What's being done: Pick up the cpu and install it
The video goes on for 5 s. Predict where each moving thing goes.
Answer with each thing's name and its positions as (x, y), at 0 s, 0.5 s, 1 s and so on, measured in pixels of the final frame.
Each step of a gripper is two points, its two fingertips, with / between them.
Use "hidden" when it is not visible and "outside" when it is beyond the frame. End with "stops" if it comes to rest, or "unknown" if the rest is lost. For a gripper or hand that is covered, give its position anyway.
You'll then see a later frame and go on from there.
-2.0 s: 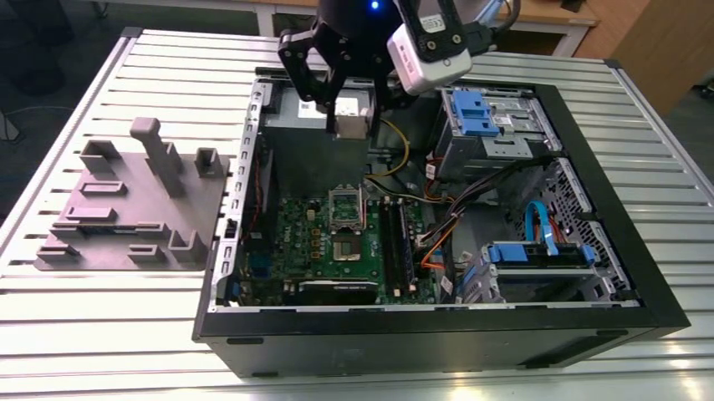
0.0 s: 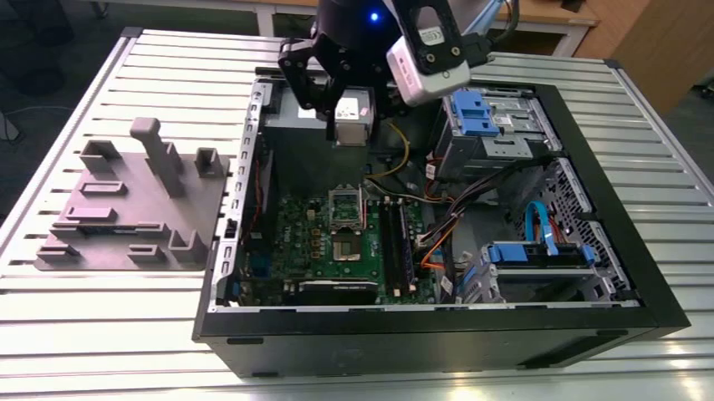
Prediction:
silver square CPU: (351, 134) (350, 140) (349, 146) (349, 152) (348, 155) (348, 156) (348, 157) (348, 159) (348, 161) stops
gripper: (370, 141)/(334, 139) (369, 146)/(334, 144) (369, 152)/(334, 150) (368, 159)/(334, 157) (367, 162)/(334, 160) (367, 162)/(334, 160) (367, 162)/(334, 160) (367, 164)/(334, 162) (367, 167)/(334, 165) stops

